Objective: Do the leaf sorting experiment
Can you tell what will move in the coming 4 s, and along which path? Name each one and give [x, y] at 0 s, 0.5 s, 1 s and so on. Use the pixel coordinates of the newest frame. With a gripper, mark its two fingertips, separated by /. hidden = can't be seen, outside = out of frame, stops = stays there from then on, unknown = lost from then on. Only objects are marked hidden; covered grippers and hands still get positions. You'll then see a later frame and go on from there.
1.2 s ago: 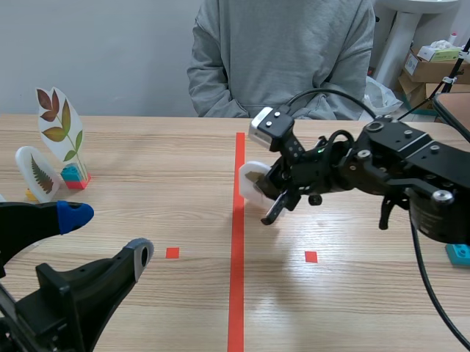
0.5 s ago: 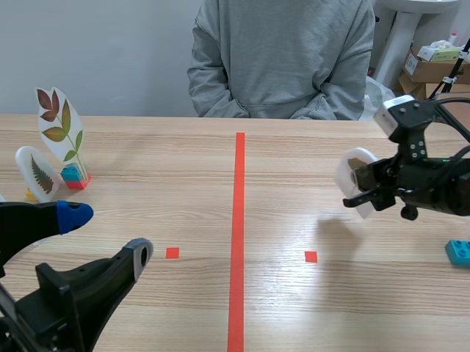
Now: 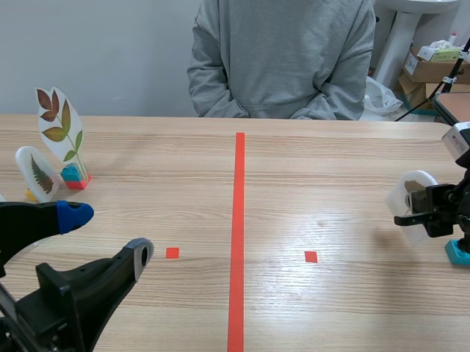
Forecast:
white card with brownish leaf: [413, 207] [432, 235] [428, 249] [430, 253] [440, 254] [448, 255] stops
robot's right gripper: [412, 193]/[415, 193] [431, 220]/[435, 220] [424, 237]/[428, 237] [427, 239]/[432, 239] [434, 238]/[439, 238] [406, 240]/[466, 237] [404, 228]/outside [384, 190]/[450, 161] [347, 185]/[393, 145]

